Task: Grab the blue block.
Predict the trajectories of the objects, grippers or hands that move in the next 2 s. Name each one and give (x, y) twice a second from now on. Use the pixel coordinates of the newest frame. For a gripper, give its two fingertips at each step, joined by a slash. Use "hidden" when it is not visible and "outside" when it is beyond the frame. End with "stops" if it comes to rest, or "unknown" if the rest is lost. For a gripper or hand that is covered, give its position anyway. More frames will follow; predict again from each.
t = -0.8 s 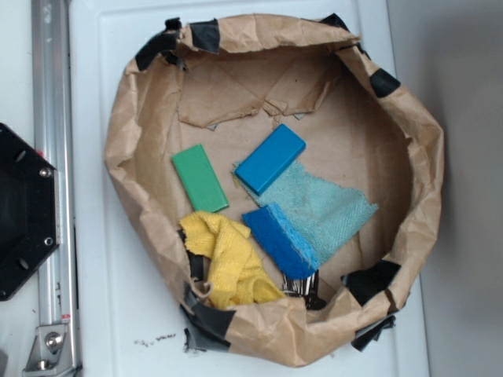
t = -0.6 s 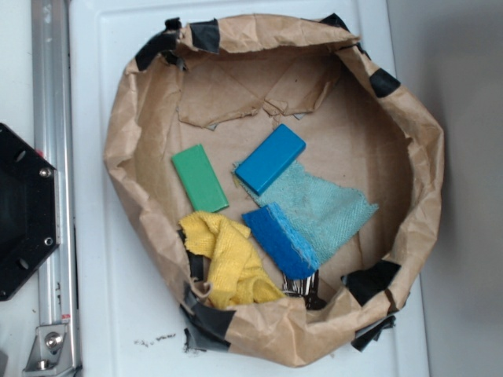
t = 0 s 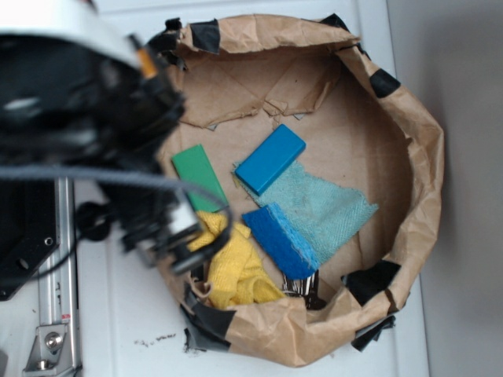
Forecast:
blue sponge: (281, 240) (281, 240) (279, 242) (276, 245) (273, 248)
black robot gripper: (102, 177)/(157, 169) (186, 167)/(248, 164) (235, 161)/(302, 162) (233, 162)/(300, 164) (232, 163)/(299, 167)

